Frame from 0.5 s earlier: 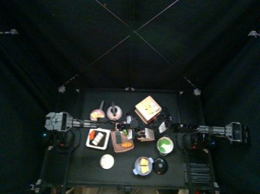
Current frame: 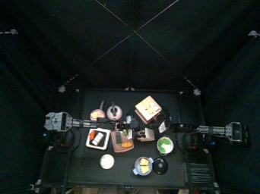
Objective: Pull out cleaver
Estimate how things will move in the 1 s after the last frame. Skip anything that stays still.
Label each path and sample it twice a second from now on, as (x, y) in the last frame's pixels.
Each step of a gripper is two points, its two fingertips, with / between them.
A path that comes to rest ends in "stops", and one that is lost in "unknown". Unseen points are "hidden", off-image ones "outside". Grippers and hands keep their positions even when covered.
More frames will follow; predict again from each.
toy cleaver with black handle: (142, 130) (137, 129) (133, 128)
left gripper: (139, 131)/(139, 128) (134, 130)/(134, 127) (131, 130)/(131, 127)

